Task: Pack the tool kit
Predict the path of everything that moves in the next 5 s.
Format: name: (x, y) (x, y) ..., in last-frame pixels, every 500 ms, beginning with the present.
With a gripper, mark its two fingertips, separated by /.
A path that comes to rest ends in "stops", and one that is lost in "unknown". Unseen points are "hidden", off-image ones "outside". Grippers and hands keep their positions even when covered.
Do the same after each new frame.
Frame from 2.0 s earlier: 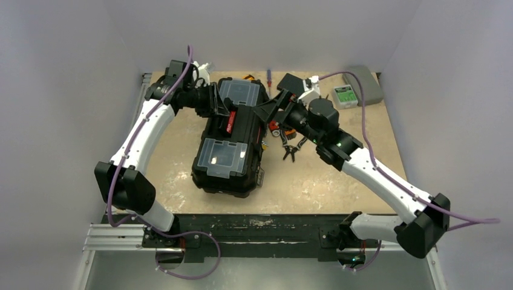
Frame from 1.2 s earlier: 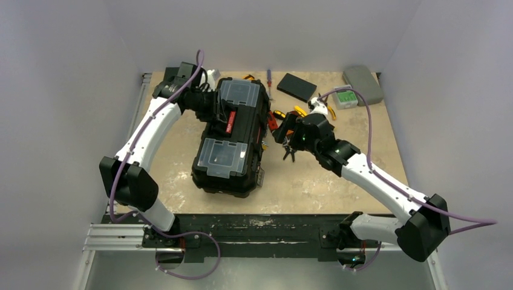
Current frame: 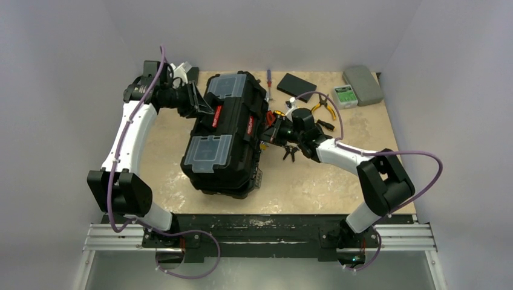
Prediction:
robot's left gripper: (210, 113)/(213, 112) (206, 112)/(209, 110) (201, 109)/(204, 107) (179, 98)/(195, 92) (192, 115)/(216, 121) (203, 119)/(227, 137) (216, 127)/(236, 147) (216, 127)/(233, 142) (220, 128)/(231, 137) stops
robot's right gripper: (258, 136)/(259, 137) (249, 132)/(249, 132) (243, 131)/(244, 131) (234, 129)/(234, 129) (226, 129)/(227, 130) (225, 132)/(226, 132) (225, 132)/(226, 132) (226, 134)/(227, 134) (234, 129)/(234, 129) (253, 126)/(263, 128) (252, 140)/(263, 143)

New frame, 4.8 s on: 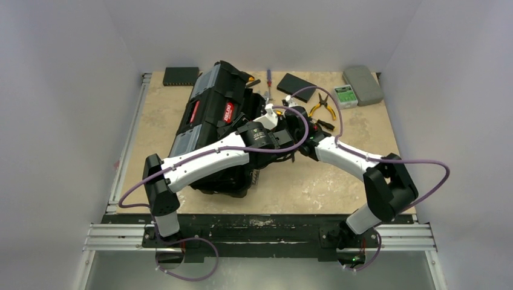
black toolbox: (217, 131) (217, 131) (215, 129) (210, 130) (206, 131) (200, 133) (198, 134) (198, 134) (195, 139) stops
robot's left gripper: (219, 128)/(230, 136) (218, 127)/(229, 135) (195, 121)/(204, 125) (178, 118)/(188, 122) (150, 122)/(160, 123) (138, 135)/(145, 134) (141, 146)/(146, 143) (133, 142)/(151, 126) (144, 109)/(168, 99) (180, 122)/(203, 119) (202, 149)/(223, 155)
robot's right gripper: (255, 136)/(267, 139) (253, 141)/(259, 142) (255, 142)/(258, 143) (255, 142)/(258, 142) (255, 142)/(258, 143) (256, 141)/(259, 141) (256, 140)/(259, 140) (257, 139)/(260, 140) (253, 136)/(256, 137) (249, 138)/(261, 140) (265, 139)/(283, 139)

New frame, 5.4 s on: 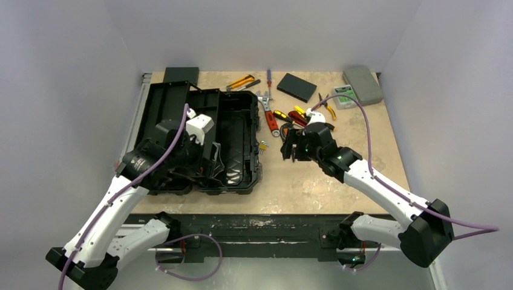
black wire stripper pliers: (293, 144) (293, 144) (293, 144) (293, 144) (293, 144) (296, 145) (299, 145) (287, 134) (267, 133) (241, 141) (237, 145)
robot's left gripper: (202, 156)/(223, 167) (197, 155)/(218, 168) (197, 155)/(219, 168) (197, 155)/(218, 168) (196, 155)/(218, 167) (196, 155)/(218, 167) (196, 155)/(218, 167) (201, 156)/(222, 167) (213, 144)/(234, 151) (168, 143)/(197, 147) (169, 149)/(197, 155)
robot's right gripper: (282, 149)/(301, 149) (286, 145)/(306, 146) (301, 136)/(318, 141) (302, 133)/(315, 139) (301, 137)/(311, 141) (308, 140)/(310, 141) (312, 133)/(314, 134) (300, 119)/(302, 119) (277, 118)/(278, 119) (257, 131)/(259, 132) (252, 133)/(254, 133)

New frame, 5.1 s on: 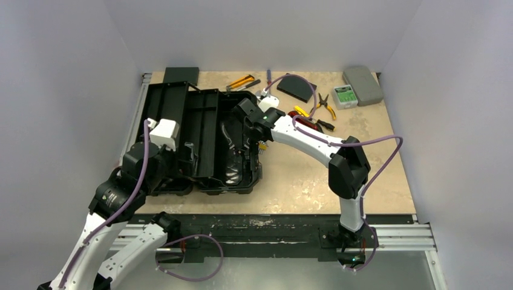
black wire stripper pliers: (236, 146) (234, 160) stops
red utility knife: (302, 122) (302, 122) (302, 122) hidden (302, 122) (302, 122) (302, 123) (302, 125) (300, 129) (301, 135) (304, 147)
robot's left gripper: (170, 149)/(197, 156) (174, 150)/(201, 158) (180, 151)/(206, 161) (184, 152)/(209, 163) (188, 154)/(211, 165) (190, 154)/(214, 165) (193, 154)/(215, 165) (192, 153)/(215, 165) (192, 153)/(215, 165) (218, 151)/(238, 156) (239, 146)/(256, 147)
robot's right gripper: (252, 132)/(254, 133) (242, 129)/(254, 134) (251, 127)/(267, 131) (290, 123)/(310, 126) (295, 119)/(315, 120) (296, 123)/(315, 123) (294, 124)/(312, 125) (296, 124)/(308, 125) (298, 128)/(305, 128) (299, 132)/(306, 133) (303, 150)/(309, 151)

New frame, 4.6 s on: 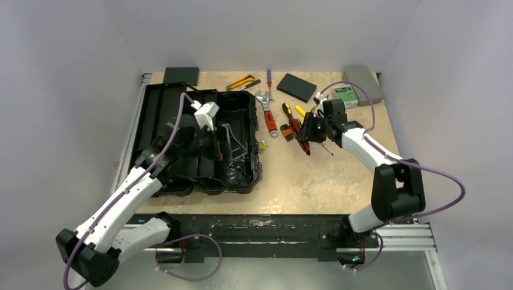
red utility knife: (301, 137) (305, 151) (306, 153) (303, 153) (299, 156) (292, 157) (286, 157) (246, 139) (202, 132) (188, 140) (184, 141)
robot's left gripper: (228, 148)/(246, 150) (239, 146)/(257, 147) (236, 147)/(254, 149) (239, 149)/(257, 153) (252, 157)/(269, 158) (270, 148)/(283, 148) (285, 146)/(288, 146) (258, 133)/(262, 133) (194, 120)/(200, 121) (183, 126)/(198, 132) (192, 123)/(216, 128)
robot's right gripper: (298, 137)/(304, 138) (301, 151)/(312, 153) (304, 154)/(313, 154) (306, 150)/(308, 150) (298, 159)/(301, 160) (288, 158)/(290, 157) (284, 160)/(285, 159) (283, 161)/(292, 158) (285, 160)/(295, 158) (292, 160)/(306, 161) (311, 156)/(328, 161)

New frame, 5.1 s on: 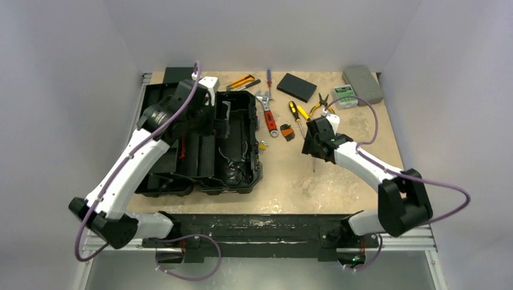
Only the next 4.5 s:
slim black and yellow screwdriver: (314, 148) (314, 148) (312, 150) (294, 149) (278, 154) (275, 154) (273, 154) (227, 133) hidden hidden
robot's left gripper: (202, 126)/(228, 130) (229, 140)/(248, 145) (234, 136)/(253, 140) (251, 138)/(268, 140) (262, 138)/(276, 139) (275, 143)/(283, 143) (275, 142)/(277, 142) (228, 126)/(232, 127) (172, 114)/(177, 115) (161, 114)/(166, 115)
robot's right gripper: (309, 150)/(326, 154) (312, 151)/(322, 153) (316, 152)/(318, 152) (296, 140)/(298, 140) (274, 148)/(275, 147) (273, 147)/(274, 146) (271, 152)/(276, 147) (275, 152)/(283, 146) (278, 156)/(288, 152) (284, 163)/(294, 160)

